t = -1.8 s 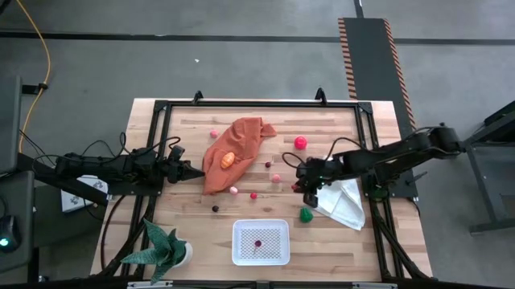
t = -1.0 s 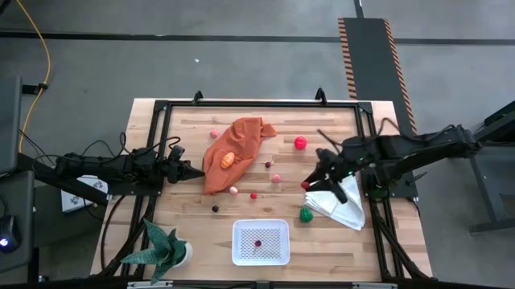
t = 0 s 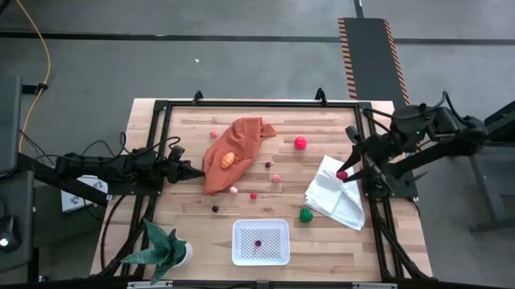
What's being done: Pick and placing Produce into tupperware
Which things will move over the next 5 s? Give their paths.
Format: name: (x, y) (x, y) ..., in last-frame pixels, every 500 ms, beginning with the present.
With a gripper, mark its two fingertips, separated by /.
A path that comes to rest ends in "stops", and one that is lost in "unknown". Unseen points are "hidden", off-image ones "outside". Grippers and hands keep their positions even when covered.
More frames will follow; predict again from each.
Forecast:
small red raspberry: (342, 175) (336, 195) (330, 216) (324, 236) (301, 238) (287, 238) hidden hidden hidden hidden hidden
robot's right gripper: (342, 182)/(338, 176) (344, 213)/(339, 207) (340, 230)/(336, 223) (325, 241)/(322, 235) (297, 245)/(296, 239) (283, 245)/(282, 239) (266, 248)/(266, 243) (261, 243)/(261, 238) (265, 243)/(265, 238) (265, 244)/(265, 236) (262, 248)/(262, 239)

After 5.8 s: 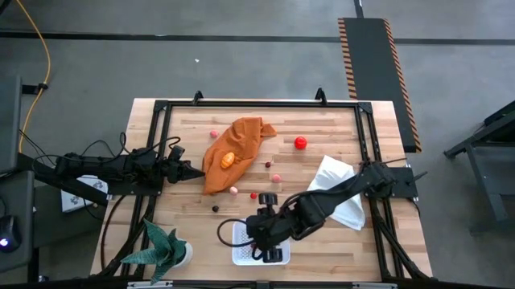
robot's right gripper: (255, 235)/(255, 225) (280, 207)/(281, 196) (306, 185)/(309, 174) (315, 178)/(318, 170) (313, 166)/(318, 160) (308, 148)/(314, 142) (301, 146)/(311, 140) (297, 147)/(310, 141) (294, 144)/(307, 139) (295, 143)/(307, 138) (294, 146)/(306, 141)

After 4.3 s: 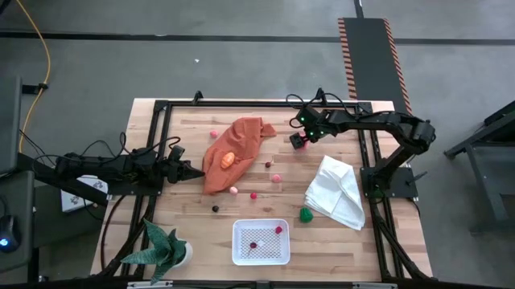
red tomato: (300, 143) (300, 143) (300, 143) (300, 143) (300, 143) (297, 136) (289, 123) (282, 112) (276, 101) (282, 90) (288, 110)
robot's right gripper: (295, 143)/(307, 138) (294, 144)/(306, 139) (294, 149)/(305, 144) (293, 148)/(305, 143) (294, 148)/(304, 143) (290, 144)/(299, 140) (279, 127)/(288, 121) (280, 121)/(288, 115) (270, 109)/(277, 101) (273, 94)/(279, 85) (280, 108)/(284, 97)

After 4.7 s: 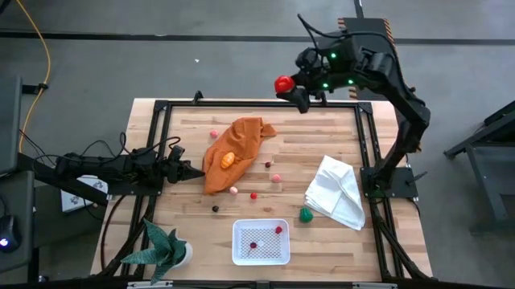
red tomato: (284, 85) (290, 126) (296, 167) (307, 206) (300, 230) (278, 243) (261, 247) (258, 250) hidden hidden hidden
robot's right gripper: (276, 96)/(282, 85) (280, 124)/(281, 111) (288, 175)/(282, 158) (311, 224)/(298, 206) (307, 248)/(295, 228) (279, 257)/(271, 238) (262, 258)/(259, 239) (261, 259)/(260, 241) (263, 254)/(263, 238) (261, 249)/(260, 234) (260, 247)/(259, 231)

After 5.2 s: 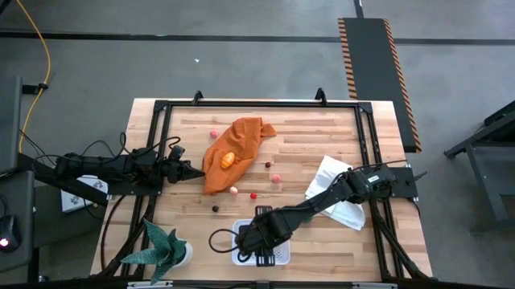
red tomato: hidden hidden hidden hidden hidden hidden hidden hidden (268, 246) (278, 253) (278, 253)

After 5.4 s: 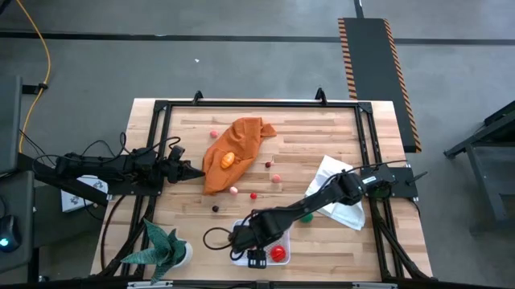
robot's right gripper: (253, 252)/(254, 236) (252, 251)/(253, 233) (255, 248)/(255, 238) (257, 236)/(257, 233) (273, 217)/(273, 217) (299, 205)/(299, 205) (317, 196)/(316, 196) (330, 174)/(330, 174) (327, 187)/(327, 187) (321, 206)/(320, 202) (318, 208)/(319, 201)

